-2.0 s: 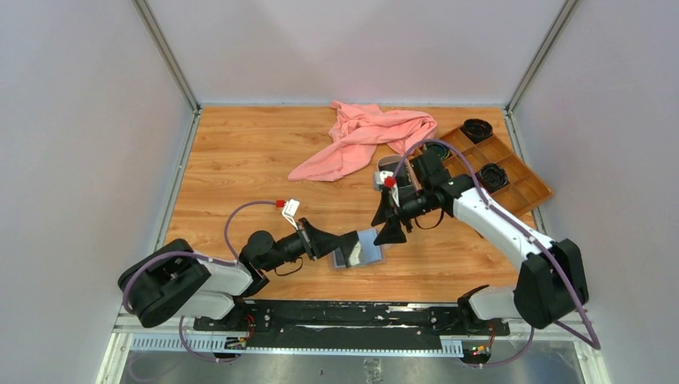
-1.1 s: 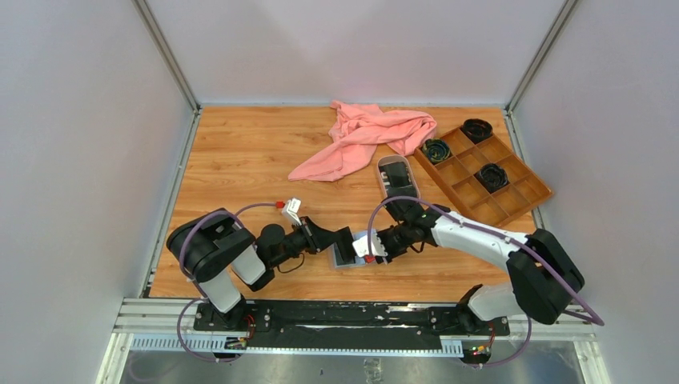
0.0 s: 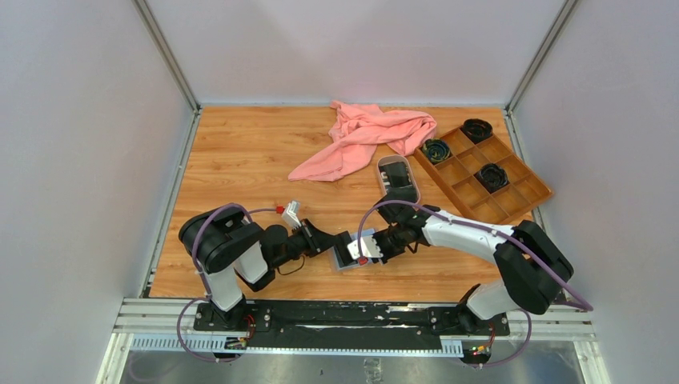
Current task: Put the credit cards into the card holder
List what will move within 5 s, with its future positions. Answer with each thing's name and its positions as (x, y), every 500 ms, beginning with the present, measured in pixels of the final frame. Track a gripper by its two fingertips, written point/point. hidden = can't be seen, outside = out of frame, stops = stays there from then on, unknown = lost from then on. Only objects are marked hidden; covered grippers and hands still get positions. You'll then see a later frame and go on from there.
robot's left gripper: (340, 238)/(340, 238) (343, 240)/(343, 240) (345, 243)/(345, 243) (349, 242)/(349, 242) (354, 240)/(354, 240) stops
robot's right gripper: (379, 254)/(378, 251) (379, 254)/(378, 251) (379, 254)/(378, 251) (379, 254)/(378, 252) (379, 255)/(377, 251) (365, 253)/(364, 249) (352, 264)/(352, 264) (353, 258)/(353, 258) (355, 253)/(355, 253) (359, 248)/(359, 248) (365, 247)/(365, 245)

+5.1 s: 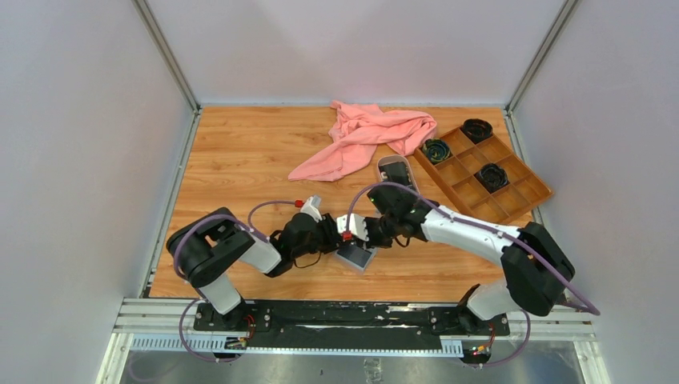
robot's left gripper: (351, 239)/(356, 237) (338, 233)/(343, 233) (315, 228)/(327, 233) (309, 229)/(327, 236) (308, 231)/(326, 237) (310, 234)/(327, 239) (308, 242)/(327, 244) stops
robot's right gripper: (365, 246)/(365, 242) (373, 238)/(372, 231) (376, 236)/(375, 228) (377, 231)/(377, 224) (382, 215)/(384, 191) (380, 231)/(382, 214) (381, 234)/(385, 224) (379, 237)/(383, 231) (378, 238)/(381, 234) (374, 238)/(375, 236) (365, 246)/(365, 244)

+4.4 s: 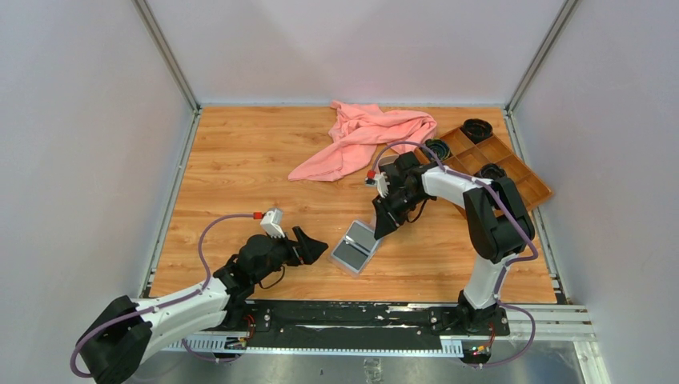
robot's left gripper: (307, 244)/(326, 243) (307, 246)/(327, 244) (323, 249)/(339, 244) (332, 243)/(348, 234) (333, 245)/(349, 236) (330, 243)/(342, 238) (335, 243)/(343, 240) (346, 252)/(346, 252) (334, 241)/(340, 242) (296, 205)/(322, 216) (290, 210)/(317, 223)
robot's right gripper: (375, 238)/(376, 236) (367, 242)/(368, 241) (363, 247)/(364, 246) (359, 254)/(360, 250) (363, 253)/(364, 251) (368, 246)/(370, 244) (371, 244)/(373, 241) (376, 229)/(377, 224) (386, 207)/(387, 196) (397, 191)/(392, 178) (400, 197)/(394, 185)

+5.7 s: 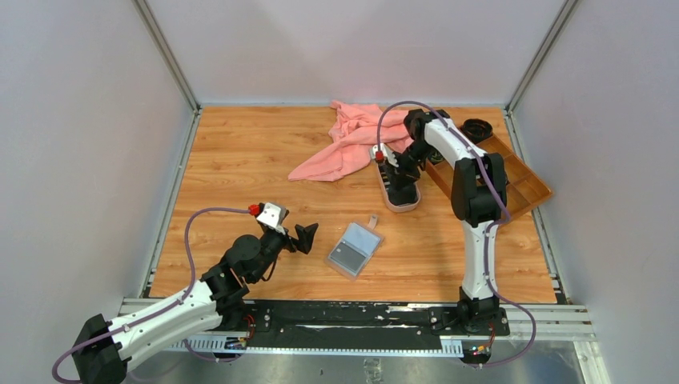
black credit card: (399, 181) (399, 175) (399, 172) (399, 169) stops
robot's right gripper: (397, 189)/(396, 189) (399, 183)/(399, 183) (403, 167)/(403, 167) (400, 168)/(401, 167) (401, 161)/(402, 160) (401, 158)/(401, 158) (399, 163)/(405, 155) (398, 170)/(404, 161) (399, 167)/(401, 165) (400, 162)/(400, 162) (404, 156)/(404, 156)

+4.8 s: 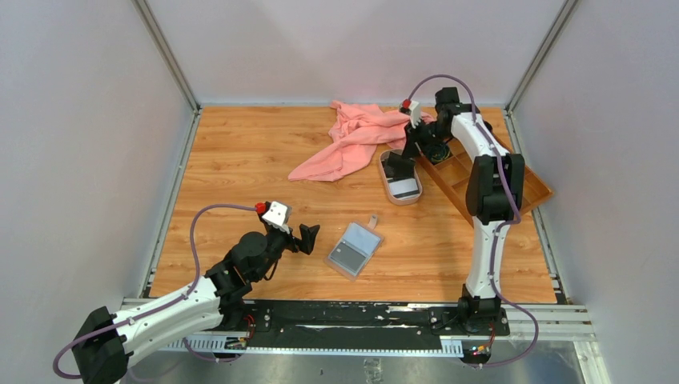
black credit card: (400, 165) (400, 167) (397, 172) (390, 180) (379, 191) (377, 193) (363, 223) (356, 239) (357, 241) (362, 243) (363, 241)
robot's left gripper: (291, 212)/(318, 224) (291, 212)/(318, 224) (304, 213)/(327, 217) (342, 210)/(352, 204) (370, 198)/(372, 192) (372, 191)/(372, 191) (359, 221)/(359, 221) (353, 238)/(353, 238) (354, 240)/(354, 240) (359, 240)/(359, 240) (346, 236)/(351, 241)
robot's right gripper: (402, 157)/(402, 157) (407, 153)/(407, 153) (405, 154)/(405, 154) (399, 179)/(399, 179) (384, 185)/(384, 185) (382, 187)/(382, 187) (386, 203)/(385, 196) (379, 226)/(376, 214) (375, 232)/(372, 223) (365, 235)/(363, 231) (362, 230)/(362, 230)

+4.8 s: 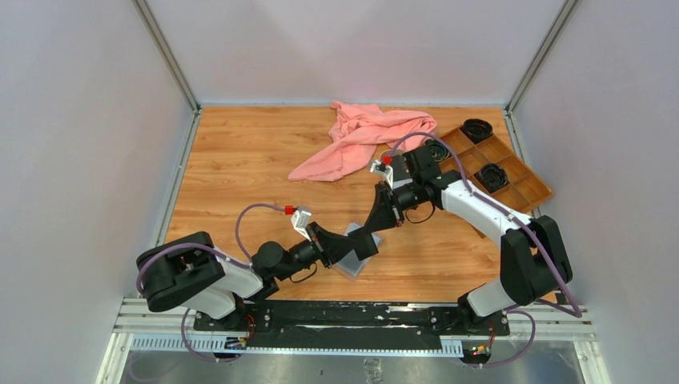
robot's left gripper: (359, 240)/(360, 240) (340, 237)/(341, 237) (349, 249)/(349, 249) (346, 255)/(346, 255) stops
robot's right gripper: (362, 232)/(362, 232) (361, 227)/(361, 227) (360, 223)/(360, 223) (359, 226)/(359, 226) (359, 227)/(359, 227) (361, 230)/(361, 230) (357, 237)/(357, 237) (358, 240)/(358, 240) (357, 241)/(357, 241) (353, 244)/(353, 244) (350, 246)/(351, 245)

